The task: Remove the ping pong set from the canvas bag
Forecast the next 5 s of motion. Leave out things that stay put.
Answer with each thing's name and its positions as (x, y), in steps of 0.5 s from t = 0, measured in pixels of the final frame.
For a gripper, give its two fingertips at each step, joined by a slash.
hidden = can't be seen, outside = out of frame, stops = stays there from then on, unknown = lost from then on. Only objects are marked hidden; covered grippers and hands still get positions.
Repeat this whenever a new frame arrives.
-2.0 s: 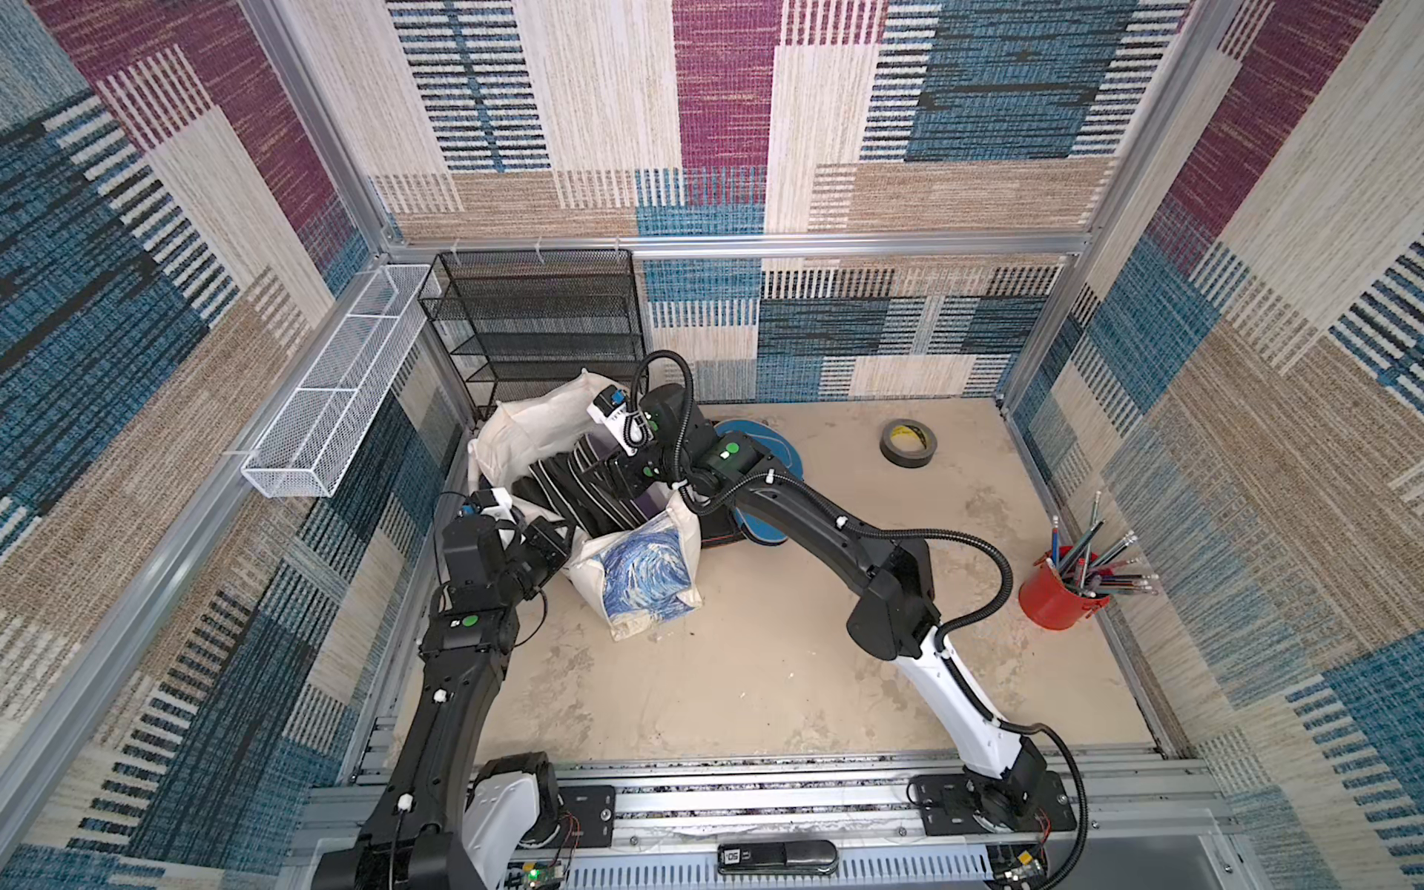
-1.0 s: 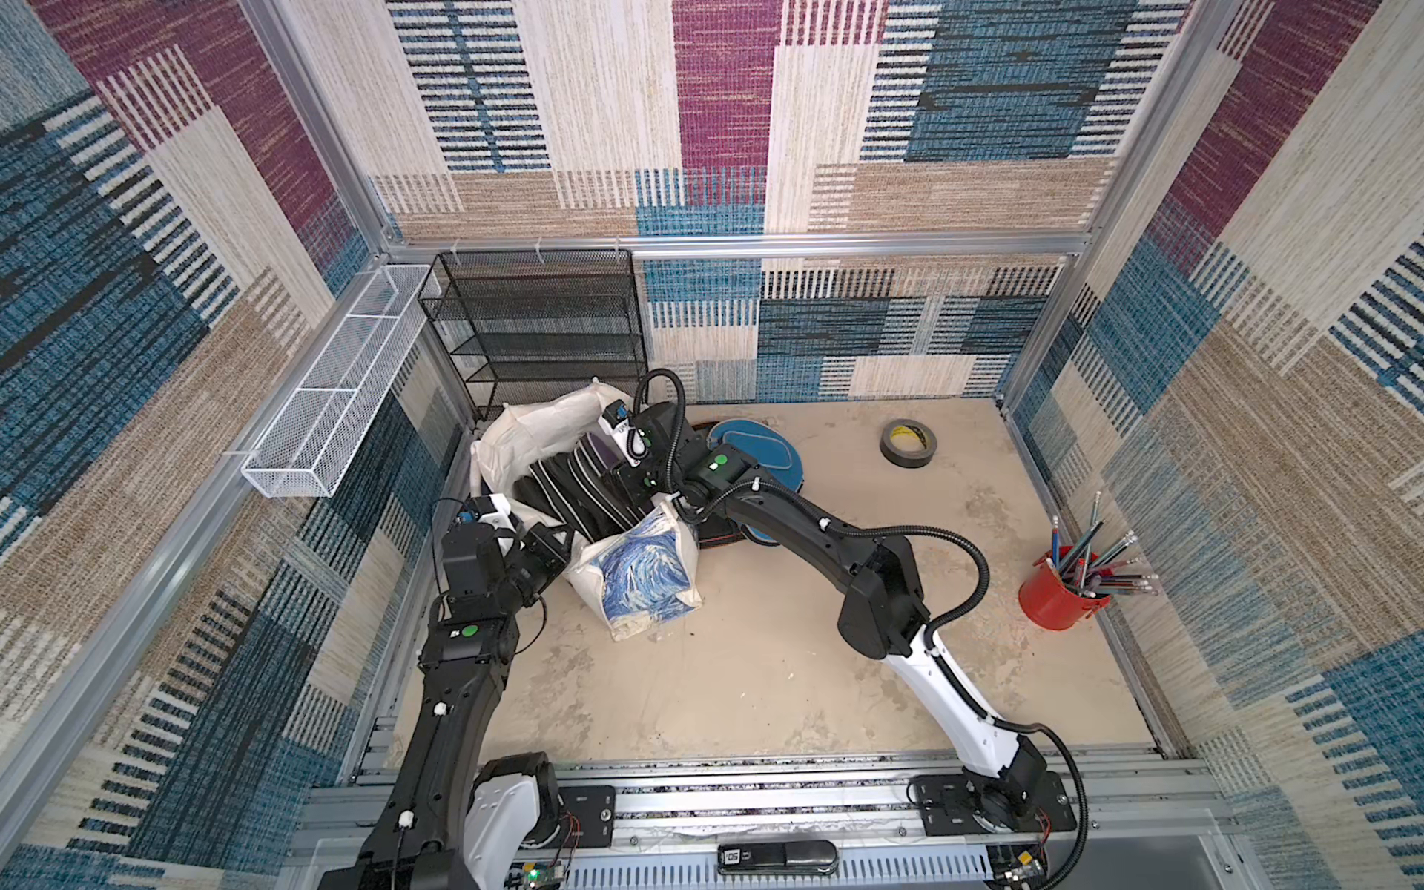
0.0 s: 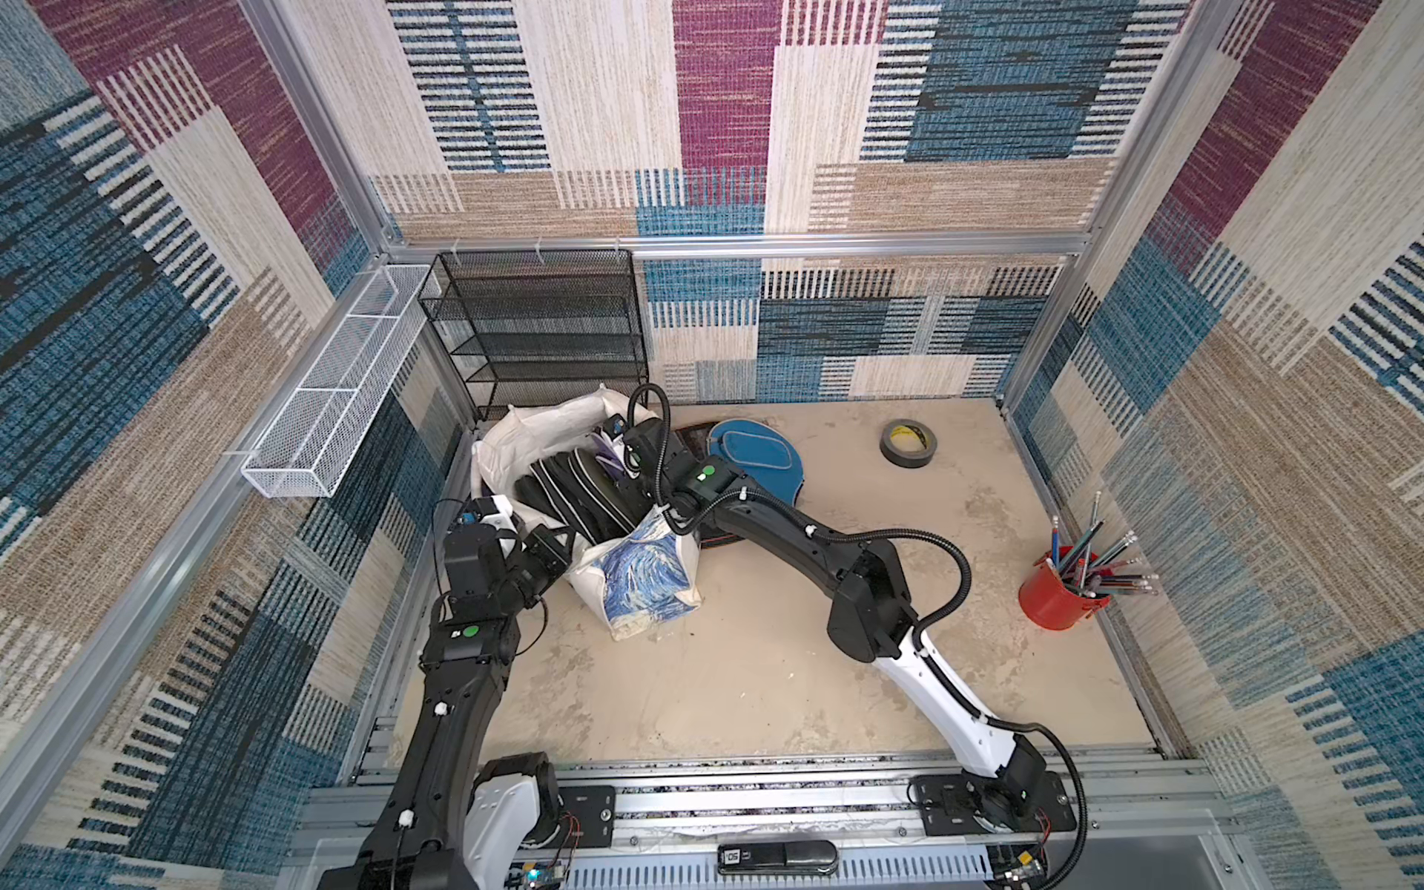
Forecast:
purple paddle case: (621, 481) (623, 465) (621, 436) (618, 401) (651, 372) (732, 382) (828, 414) (814, 456) (807, 458) stops
robot's right gripper: (628, 477)/(632, 474) (627, 458)/(631, 455) (622, 428)/(627, 425) (620, 386)/(625, 383) (664, 344)/(669, 342) (782, 350)/(786, 350) (848, 395)/(850, 396) (835, 436)/(836, 438) (828, 440)/(828, 441) (823, 440)/(828, 451) (816, 446)/(833, 469)

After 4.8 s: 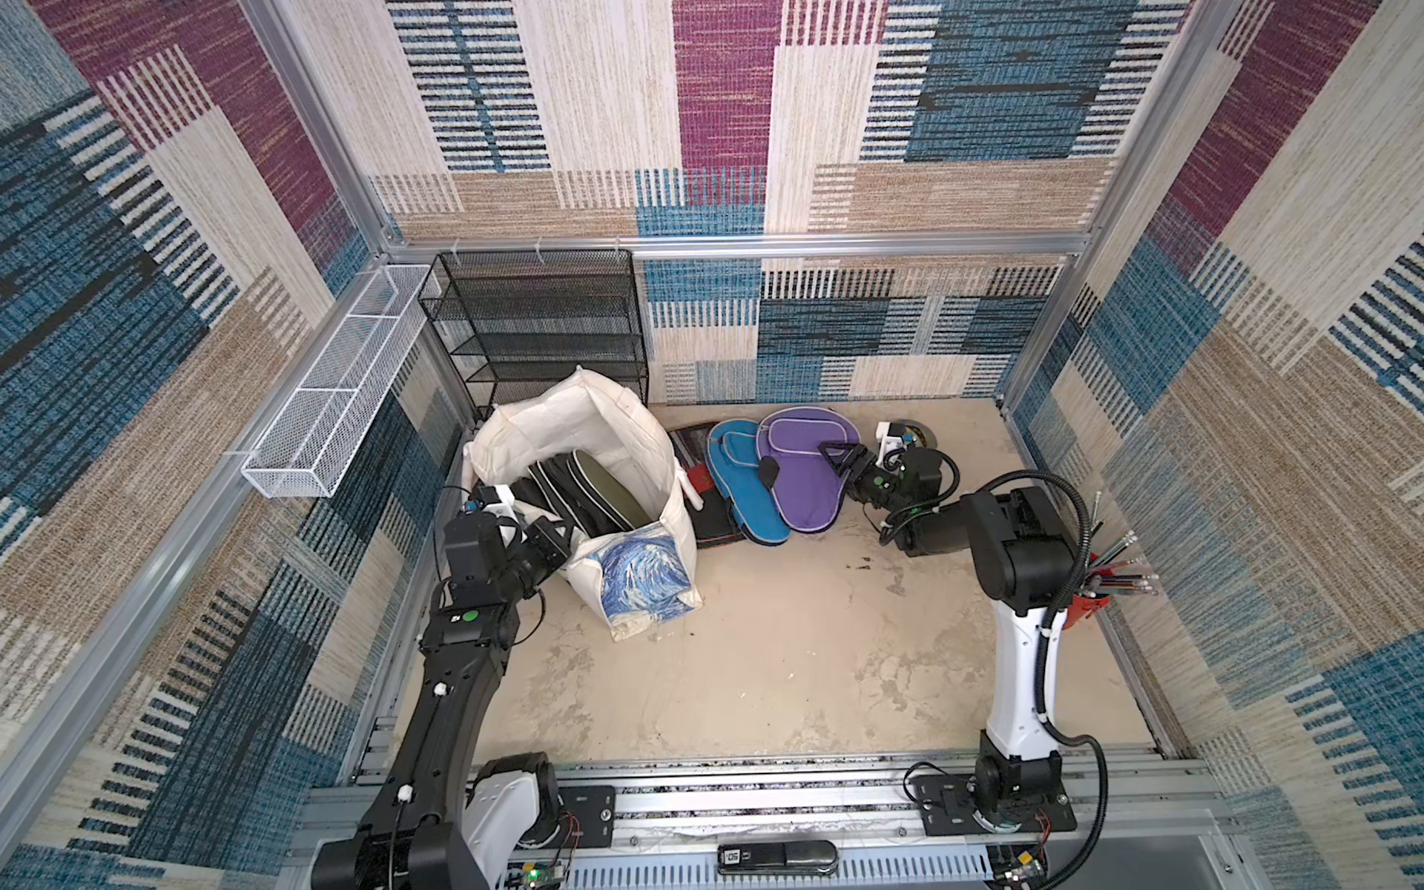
robot's right gripper: (820, 446)/(830, 463) (792, 447)/(819, 467) (792, 458)/(825, 475) (794, 466)/(834, 479) (806, 466)/(851, 476) (764, 409)/(813, 406) (630, 426)/(676, 391) (553, 465)/(588, 428) (571, 504)/(602, 474) (584, 497)/(614, 472) (588, 482)/(618, 459)

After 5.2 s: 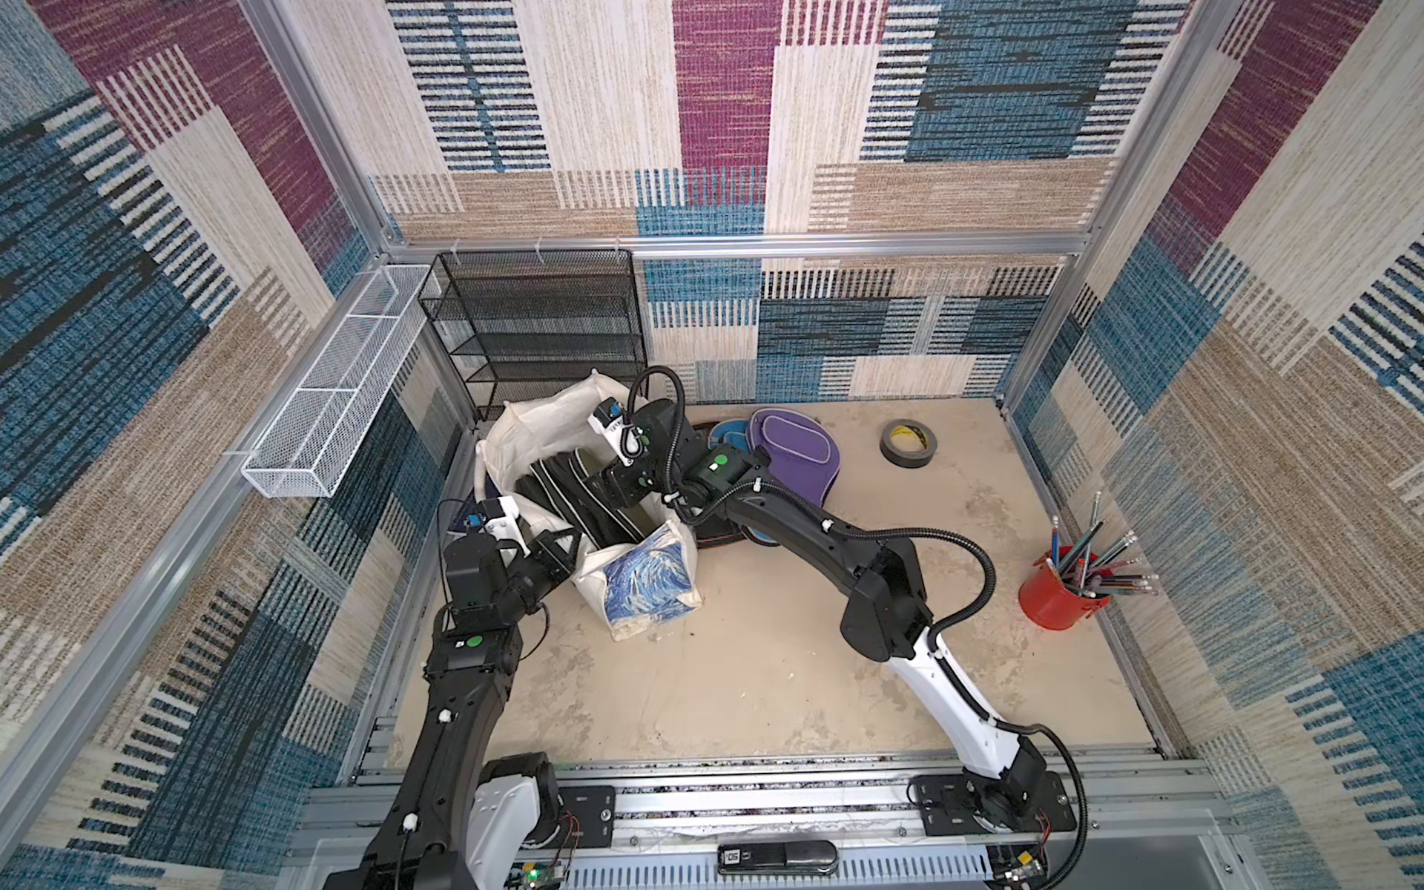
olive green paddle case: (607, 492) (615, 487) (621, 484) (626, 479) (629, 456) (635, 425) (700, 413) (802, 415) (844, 437) (842, 461) (837, 461)
robot's right gripper: (588, 484)/(618, 461) (593, 488)/(620, 467) (613, 480)/(639, 463) (627, 473)/(632, 470) (618, 435)/(623, 432) (622, 388)/(628, 384) (717, 361)/(722, 359) (850, 379)/(854, 380) (882, 419)/(884, 421) (871, 438)/(871, 441) (863, 439)/(864, 442)

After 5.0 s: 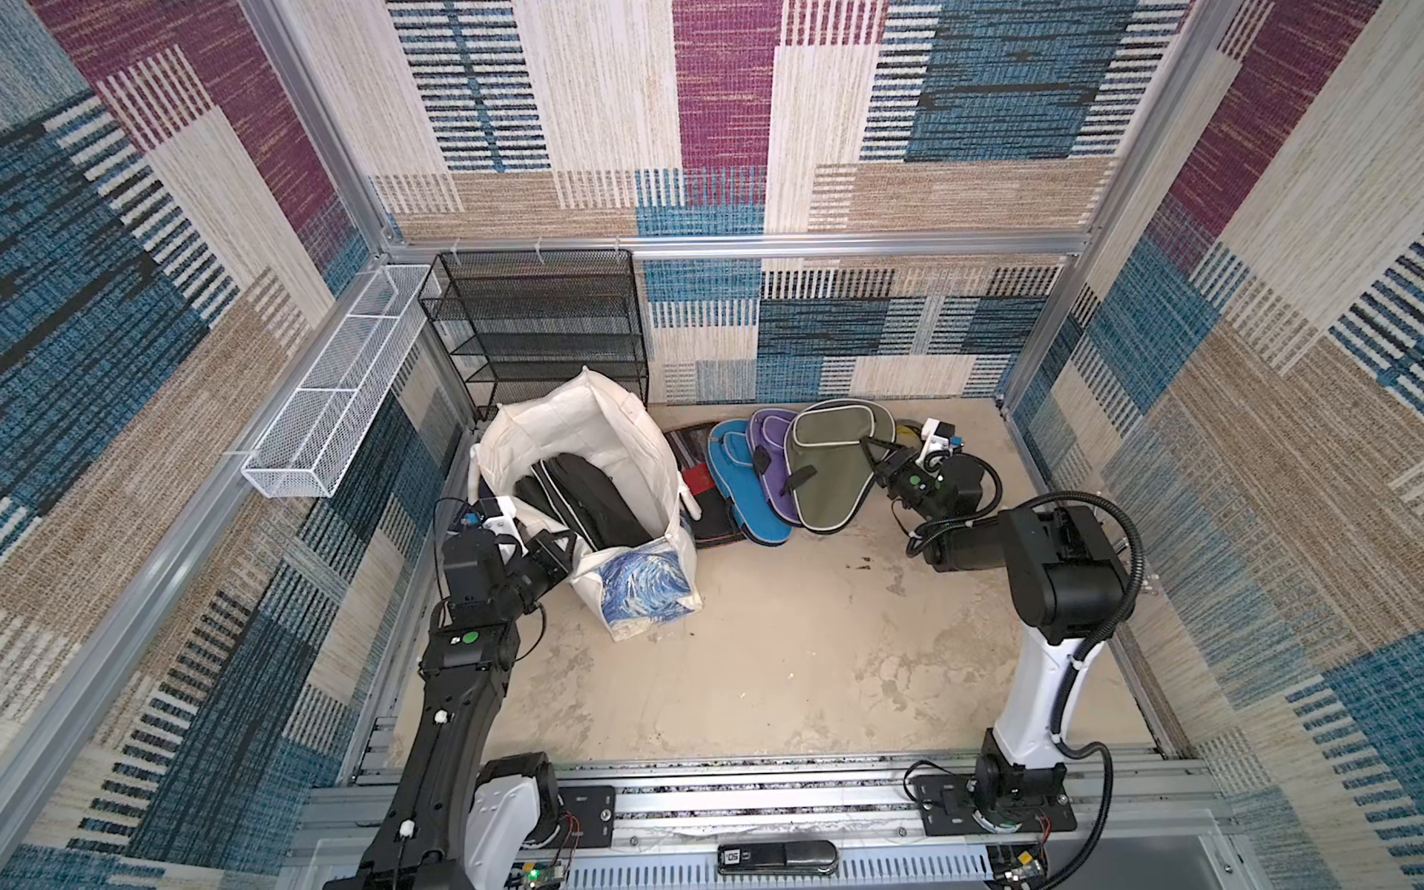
robot's right gripper: (863, 439)/(864, 442) (861, 445)/(867, 459) (856, 445)/(877, 470) (833, 458)/(861, 482) (826, 456)/(864, 477) (826, 460)/(868, 476) (822, 456)/(867, 468) (825, 465)/(871, 475) (811, 429)/(860, 435) (680, 413)/(728, 391) (565, 471)/(607, 433)

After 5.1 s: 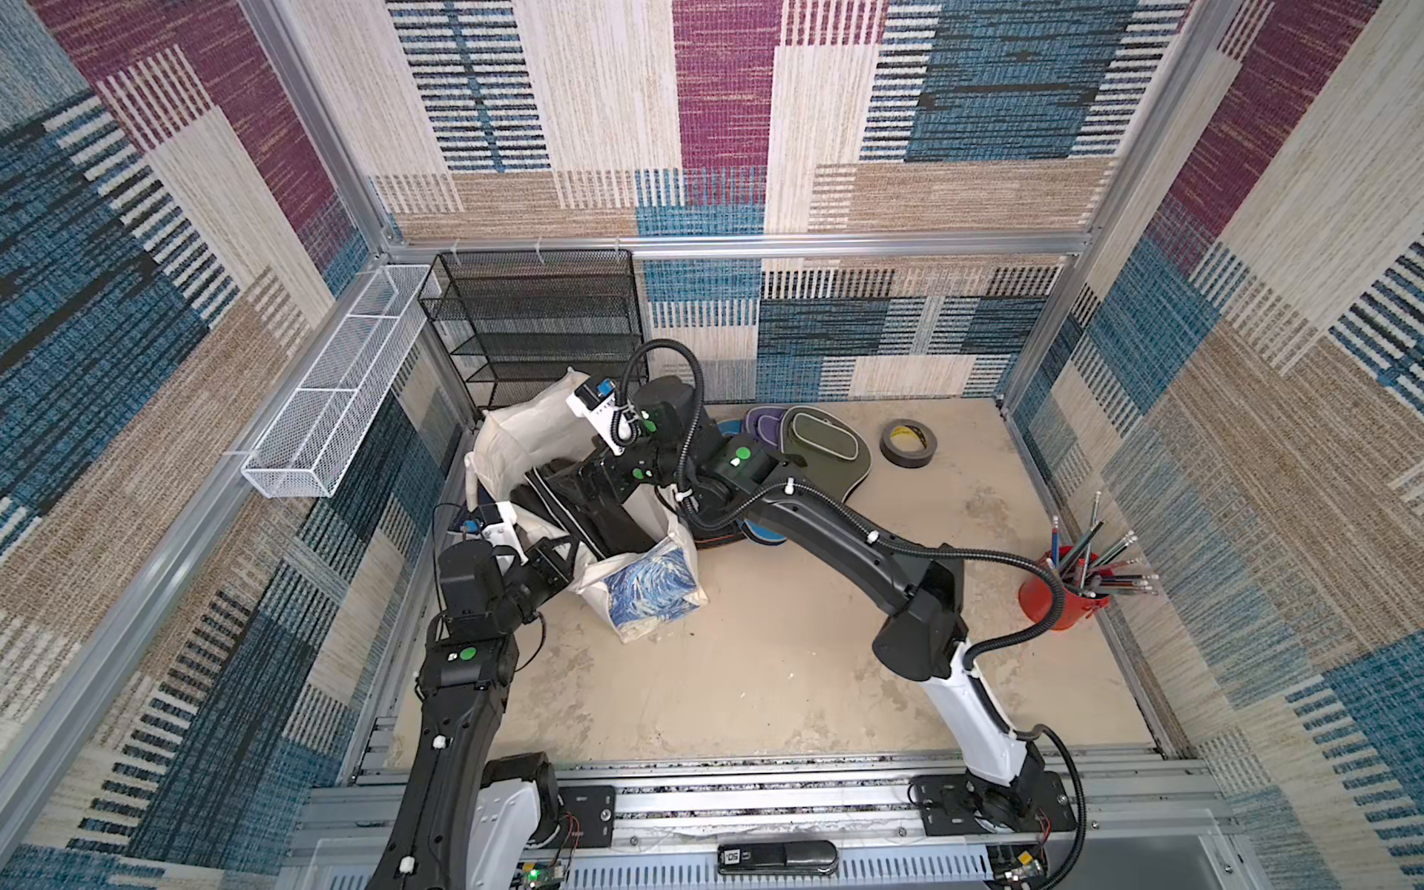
robot's left gripper: (576, 540)/(577, 539) (580, 555)/(581, 554) (566, 570)/(567, 569) (551, 575)/(553, 573) stops
robot's right gripper: (553, 482)/(594, 443) (571, 525)/(609, 489) (585, 522)/(617, 492) (605, 500)/(636, 475) (605, 481)/(637, 458) (581, 512)/(623, 474) (584, 520)/(624, 483) (583, 527)/(624, 489) (602, 506)/(641, 475) (607, 497)/(638, 473) (612, 491)/(614, 489)

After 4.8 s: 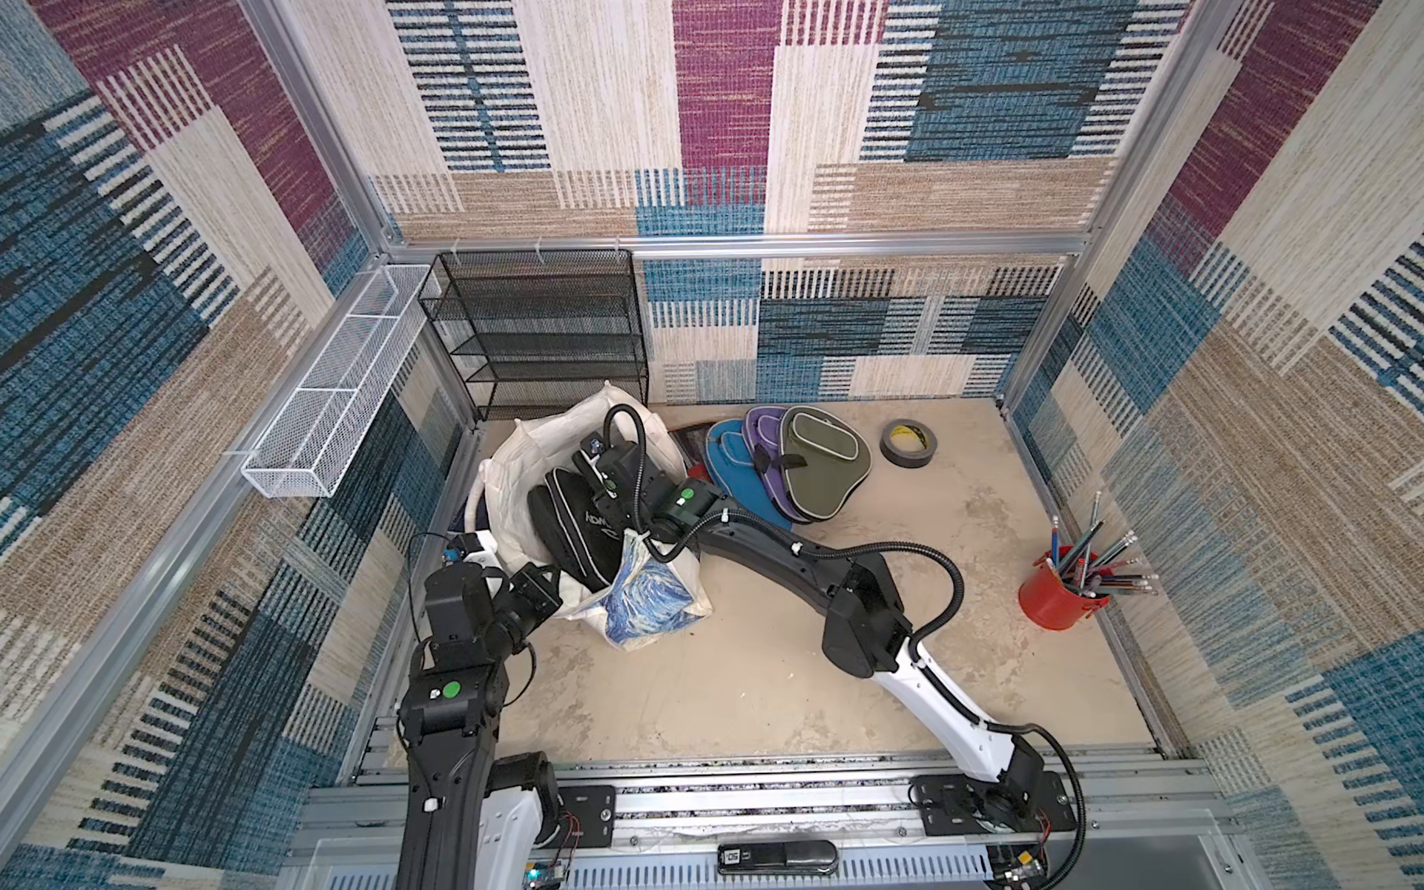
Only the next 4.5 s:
white canvas bag with blue print: (590, 516) (588, 514) (586, 512) (584, 511) (581, 510) (572, 496) stops
clear case with red paddle: (614, 501) (615, 489) (616, 478) (622, 457) (632, 428) (710, 452) (748, 528) (762, 605) (769, 626) (783, 639)
robot's left gripper: (554, 569)/(555, 567) (554, 567)/(556, 566) (555, 556)/(557, 555) (556, 550)/(558, 548) (556, 538)/(557, 537) (537, 520)/(539, 519) stops
robot's right gripper: (606, 498)/(630, 479) (615, 484)/(618, 482) (616, 466)/(619, 464) (611, 434)/(614, 432) (624, 391)/(628, 389) (711, 413)/(715, 411) (779, 509)/(783, 508) (758, 570)/(761, 570) (808, 592)/(810, 593) (822, 621)/(824, 622)

